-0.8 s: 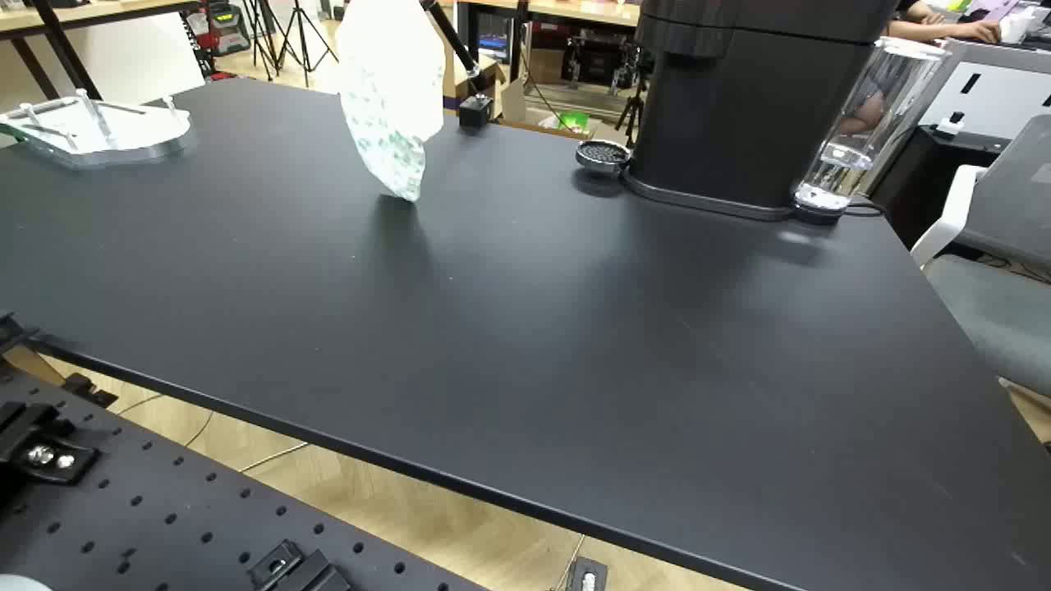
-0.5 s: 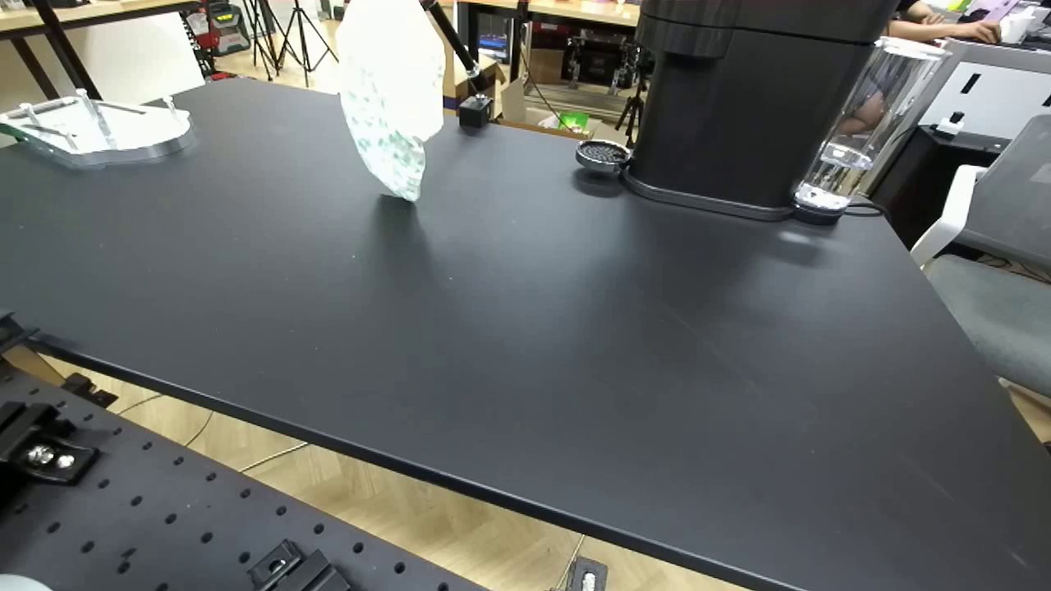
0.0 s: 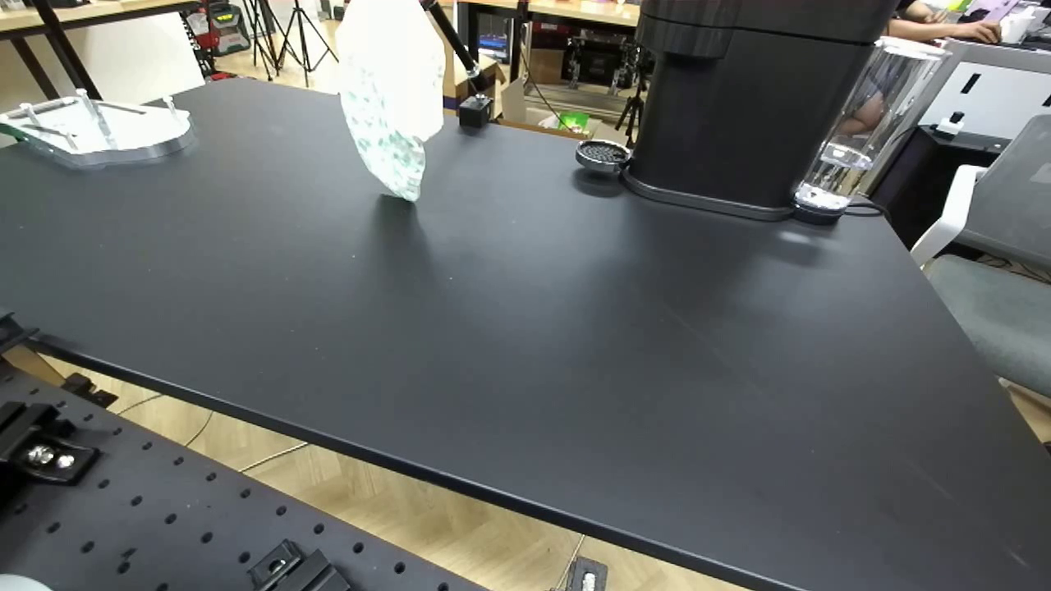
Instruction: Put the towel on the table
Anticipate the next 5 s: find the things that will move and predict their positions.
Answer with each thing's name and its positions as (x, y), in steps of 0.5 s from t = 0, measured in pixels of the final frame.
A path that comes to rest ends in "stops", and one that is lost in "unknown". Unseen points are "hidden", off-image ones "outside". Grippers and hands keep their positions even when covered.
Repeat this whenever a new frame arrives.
white towel with green pattern: (391, 92) (391, 92) (391, 92) (391, 92) (391, 92) (391, 92) (392, 93) (392, 94) (384, 63) (365, 48) (393, 51)

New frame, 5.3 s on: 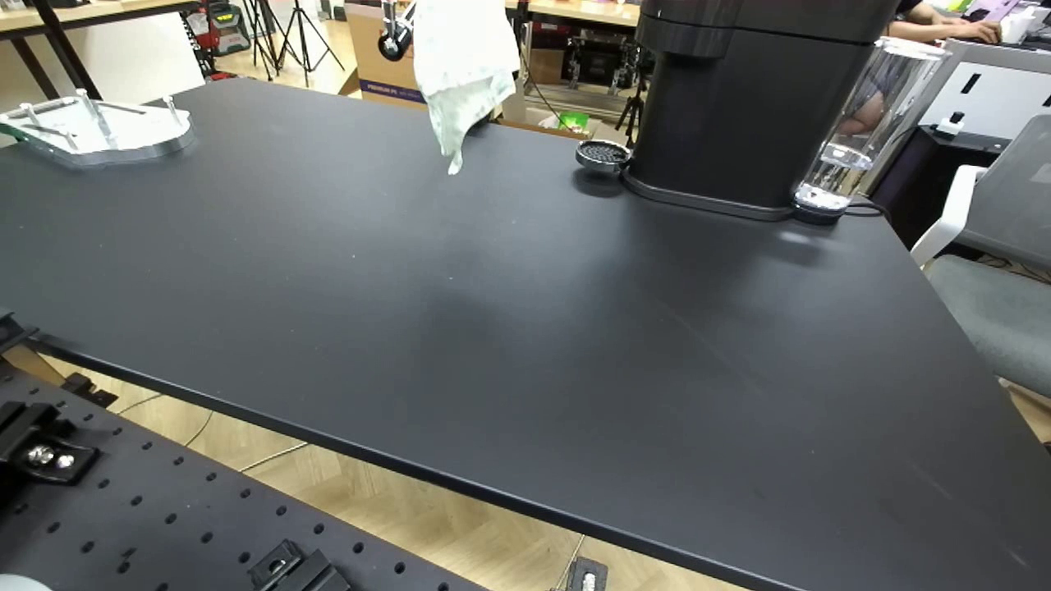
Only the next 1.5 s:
white towel with green pattern: (463, 64) (466, 123) (469, 182) (471, 236)

